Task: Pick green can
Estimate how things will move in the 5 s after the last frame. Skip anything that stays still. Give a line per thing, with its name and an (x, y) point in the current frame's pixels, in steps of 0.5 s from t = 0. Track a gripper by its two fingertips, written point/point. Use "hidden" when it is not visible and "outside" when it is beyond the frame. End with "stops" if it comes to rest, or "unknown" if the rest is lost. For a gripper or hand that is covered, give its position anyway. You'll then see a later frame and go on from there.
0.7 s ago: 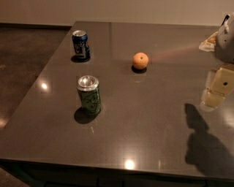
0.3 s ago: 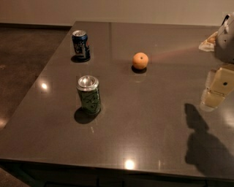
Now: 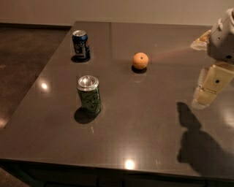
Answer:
green can: (89, 95) (89, 95) (89, 95) (89, 95) (89, 95) (89, 95) (89, 95) (90, 94) (93, 85) (95, 73) (97, 62)
robot gripper: (198, 107)/(192, 46) (167, 109)/(160, 47) (137, 110)/(132, 51) (108, 112)/(104, 56) (91, 113)/(88, 60) (81, 115)/(79, 64) (77, 111)/(75, 71) (75, 104)/(75, 76) (78, 89)/(76, 67) (80, 72)/(78, 54) (80, 60)/(79, 41)

